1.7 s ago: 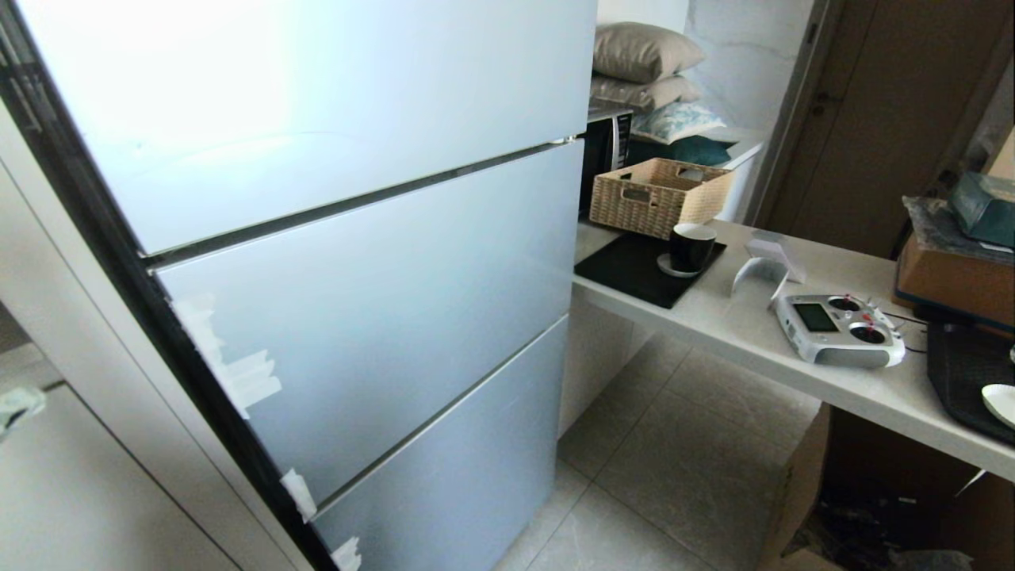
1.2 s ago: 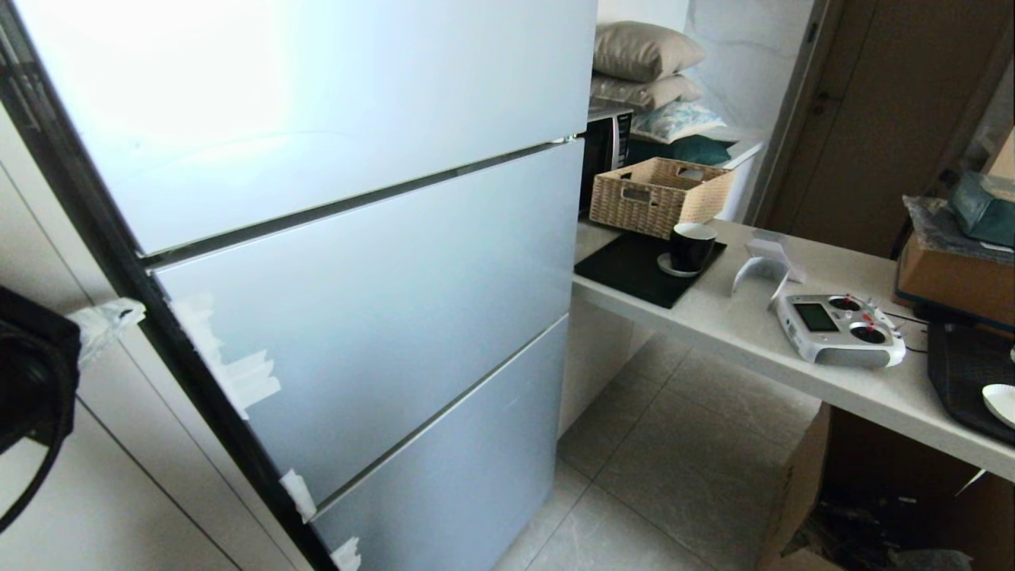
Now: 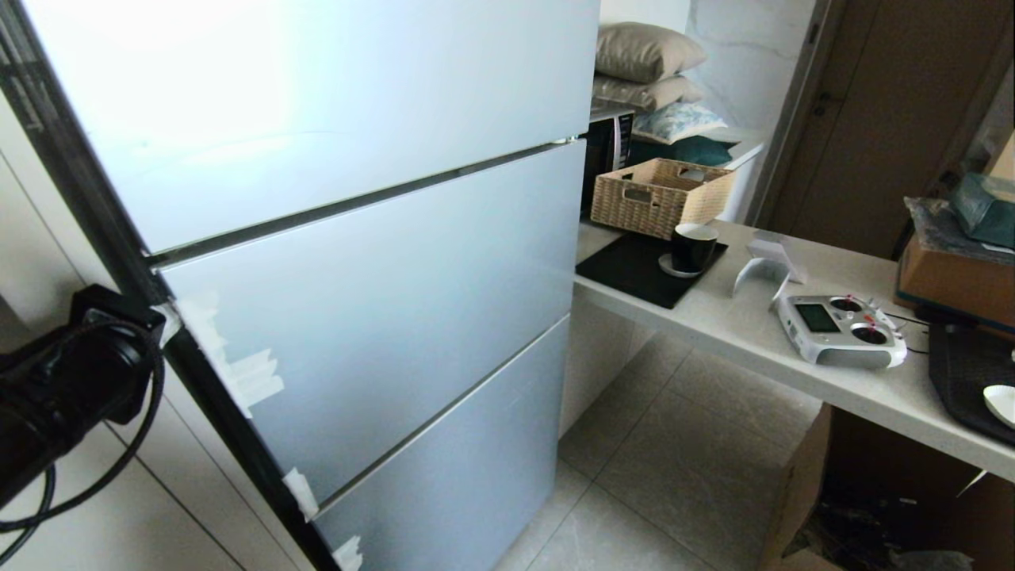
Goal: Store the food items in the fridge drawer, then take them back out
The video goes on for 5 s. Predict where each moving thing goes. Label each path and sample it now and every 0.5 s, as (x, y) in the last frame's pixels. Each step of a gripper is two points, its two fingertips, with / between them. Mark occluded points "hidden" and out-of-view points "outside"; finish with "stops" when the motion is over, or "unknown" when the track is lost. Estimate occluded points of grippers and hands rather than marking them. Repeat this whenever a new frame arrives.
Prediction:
silver fridge door: (401, 305) (407, 310) (414, 319) (431, 339) (521, 347) (669, 339) (770, 319) (777, 297) (776, 291) (783, 298) (816, 310)
clear plastic fridge drawer: hidden hidden hidden (401, 327) (401, 327) (401, 327) (401, 327) (401, 327) (401, 327) (408, 325) (461, 323)
red apple: hidden hidden hidden hidden hidden hidden (370, 305) (370, 305) (370, 305) (376, 304) (424, 301)
orange fruit: hidden hidden hidden hidden hidden hidden (408, 293) (408, 293) (408, 293) (414, 292) (461, 291)
left gripper: (181, 319)/(174, 309) (200, 332)/(193, 322) (219, 356)/(213, 346) (279, 394)/(272, 383) (254, 449)/(246, 438) (132, 514)/(122, 503) outside outside outside outside outside

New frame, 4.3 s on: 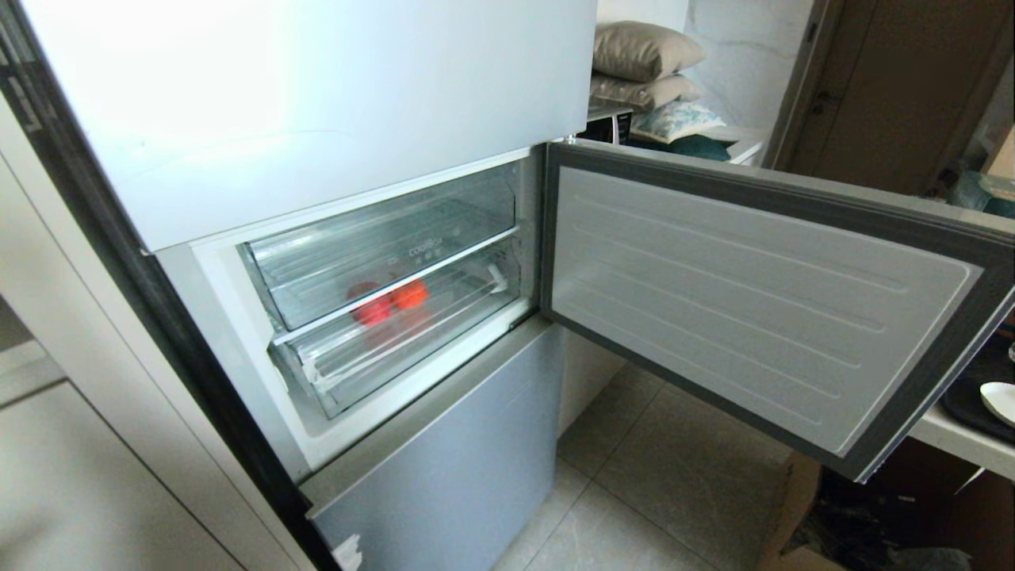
silver fridge door: (777, 295) (795, 304) (867, 323) (943, 342) hidden hidden hidden hidden hidden hidden hidden
clear plastic fridge drawer: (401, 327) (422, 322) (555, 324) (697, 326) (770, 340) (826, 356) (875, 370) stops
red apple: (370, 305) (389, 302) (509, 299) (637, 297) (704, 305) (756, 316) (801, 325) stops
orange fruit: (408, 293) (425, 290) (546, 294) (674, 299) (744, 310) (800, 322) (848, 333) stops
right gripper: outside outside outside outside outside outside (941, 509)/(948, 504) (796, 425)/(827, 421) (760, 397)/(815, 392) (740, 386)/(804, 382) (722, 381)/(791, 379)

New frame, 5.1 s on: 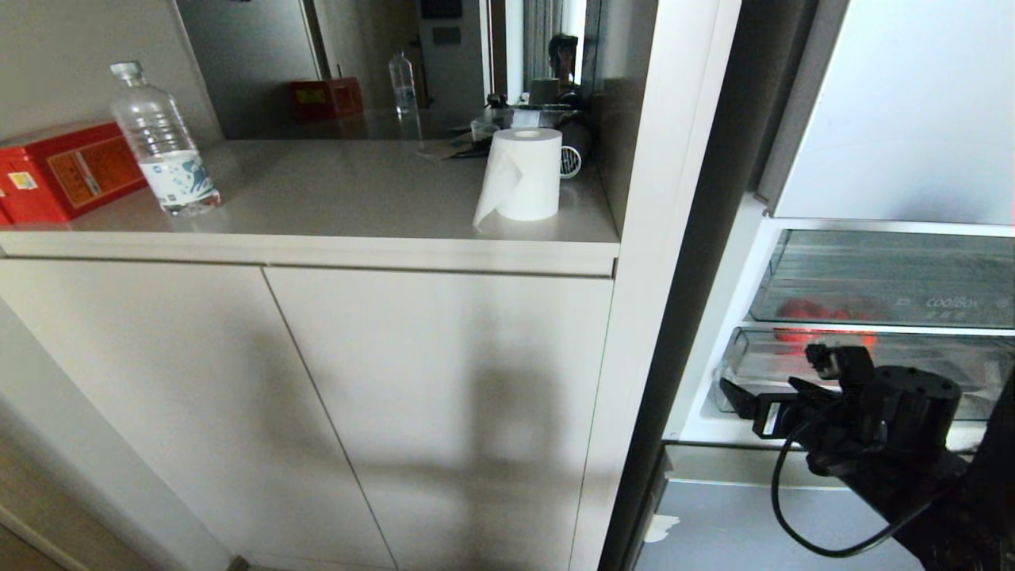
clear plastic fridge drawer: (875, 370) (875, 370) (875, 370) (875, 370) (875, 370) (875, 370) (878, 375) (884, 390) stops
red apple: (801, 325) (801, 325) (801, 325) (801, 325) (801, 325) (801, 325) (806, 331) (822, 349) (829, 358) stops
orange fruit: (848, 333) (848, 333) (848, 333) (848, 333) (848, 333) (848, 333) (855, 339) (875, 356) (883, 365) stops
right gripper: (720, 381)/(790, 379) (713, 379)/(782, 382) (718, 371)/(789, 375) (721, 362)/(793, 368) (719, 361)/(786, 366) (725, 365)/(758, 365) (736, 378)/(744, 374) (757, 413)/(773, 411) (780, 421)/(824, 425) (825, 370)/(903, 376) (807, 353)/(860, 353)

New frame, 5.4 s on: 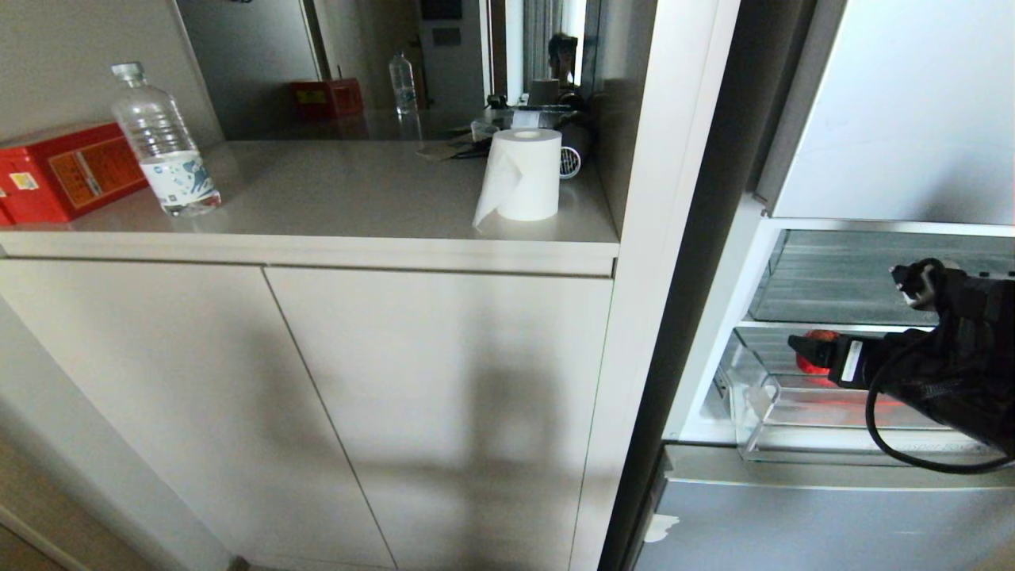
clear plastic fridge drawer: (887, 395) (888, 399) (891, 412) (897, 427) (900, 435) (908, 458) (910, 466) stops
red apple: (828, 358) (832, 363) (844, 377) (862, 397) (870, 406) (894, 436) (903, 449) (904, 450) (904, 450) (913, 449) (920, 449)
orange fruit: (882, 365) (885, 370) (894, 385) (917, 405) (927, 416) (956, 445) (970, 458) (972, 462) (974, 463) (980, 464) (984, 464)
right gripper: (788, 341)/(818, 336) (787, 359)/(798, 356) (809, 385)/(818, 382) (858, 423)/(867, 418) (863, 421)/(872, 416) (903, 473)/(912, 468) (923, 472)/(933, 467) (925, 441)/(938, 435) (910, 419)/(931, 408) (925, 424)/(950, 412) (939, 422)/(972, 408)

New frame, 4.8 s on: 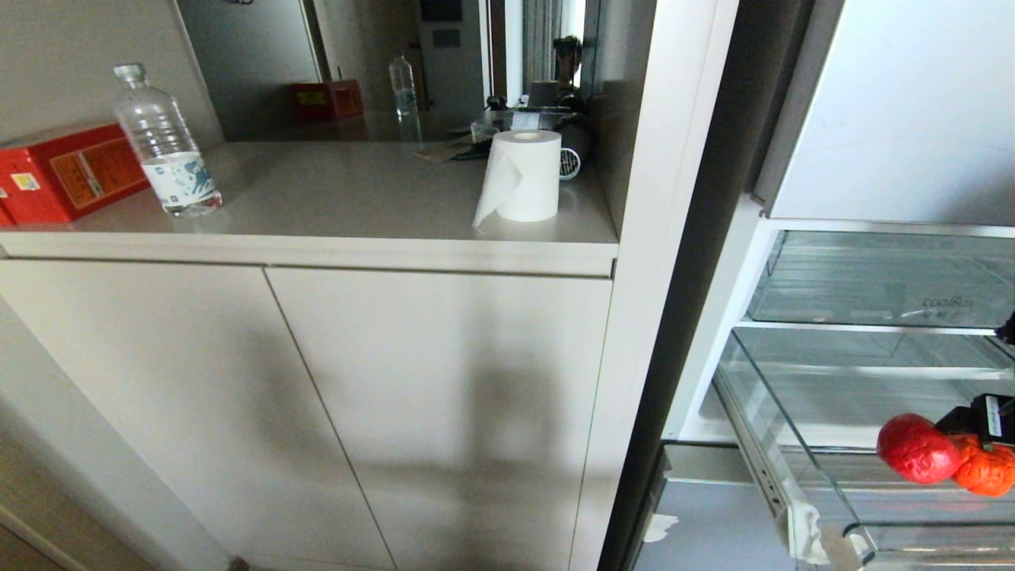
clear plastic fridge drawer: (910, 466) (910, 466) (910, 466) (910, 466) (910, 466) (910, 466) (910, 466) (910, 466) (910, 466) (910, 466) (888, 454)
red apple: (918, 449) (923, 449) (905, 465) (888, 471) (839, 490) (839, 490) (839, 490) (839, 490) (839, 490) (839, 490) (809, 477)
orange fruit: (983, 465) (985, 463) (980, 462) (979, 462) (979, 462) (979, 462) (982, 462) (1010, 408) hidden hidden hidden
right gripper: (934, 427)/(961, 414) (946, 415)/(989, 399) (941, 411)/(1000, 400) (943, 426)/(1005, 418) (934, 441)/(1002, 433) (928, 452)/(1002, 443) (937, 452)/(1001, 443) (974, 400)/(1013, 393) outside outside outside

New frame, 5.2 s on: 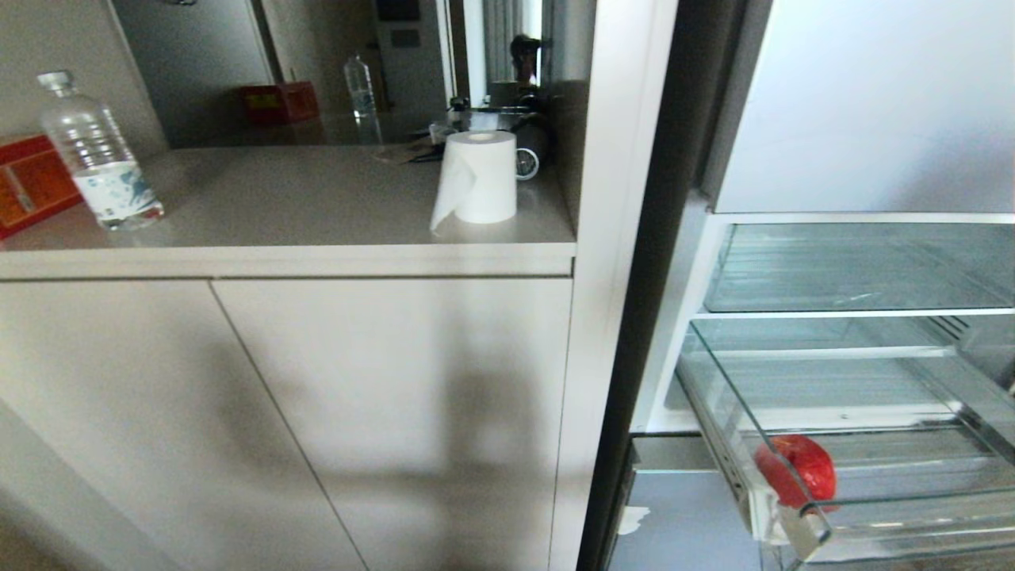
silver fridge door: hidden (936, 327) (891, 318) (856, 312) stops
clear plastic fridge drawer: (879, 449) (731, 403) (641, 389) (573, 379) stops
red apple: (796, 471) (653, 426) (576, 418) (519, 414) stops

